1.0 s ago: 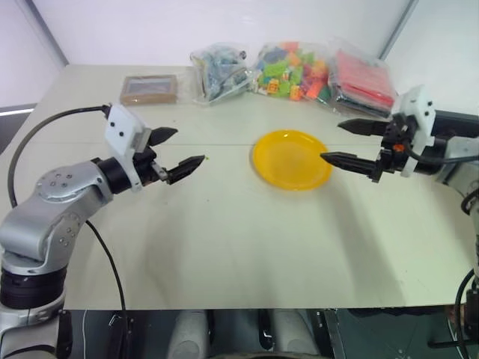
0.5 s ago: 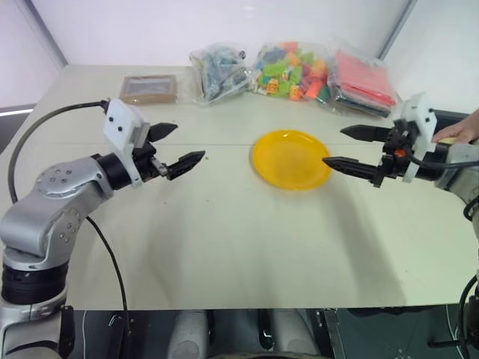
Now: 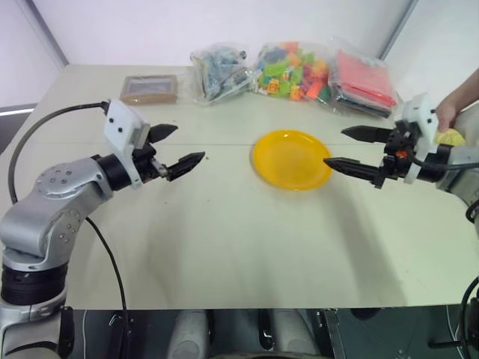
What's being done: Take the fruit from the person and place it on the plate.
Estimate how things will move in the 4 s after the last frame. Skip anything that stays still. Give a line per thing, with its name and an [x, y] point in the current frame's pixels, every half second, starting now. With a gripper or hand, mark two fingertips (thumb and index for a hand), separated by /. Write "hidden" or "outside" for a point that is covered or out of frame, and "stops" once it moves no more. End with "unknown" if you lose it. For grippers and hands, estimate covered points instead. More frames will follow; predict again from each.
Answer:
pale yellow pear-shaped fruit: [448, 142] [359, 107] [270, 72] [212, 48] [211, 45] [210, 42] [218, 47] [285, 120] [294, 148]
left gripper: [178, 127]/[205, 153] [177, 115]/[206, 136] [176, 103]/[206, 120] [177, 82]/[209, 89] [192, 64]/[222, 67] [204, 49]/[231, 49] [210, 53]/[235, 56] [281, 120]/[295, 132] [287, 141]/[301, 157]
right gripper: [341, 132]/[323, 160] [341, 131]/[323, 159] [341, 131]/[322, 159] [336, 123]/[317, 150] [333, 119]/[313, 147] [330, 117]/[310, 146] [331, 117]/[311, 146] [344, 140]/[318, 168] [350, 146]/[318, 171]
human hand: [440, 131]/[431, 132] [349, 95]/[340, 98] [257, 59]/[250, 64] [198, 35]/[191, 41] [198, 33]/[190, 38] [198, 31]/[188, 35] [248, 36]/[215, 4] outside outside

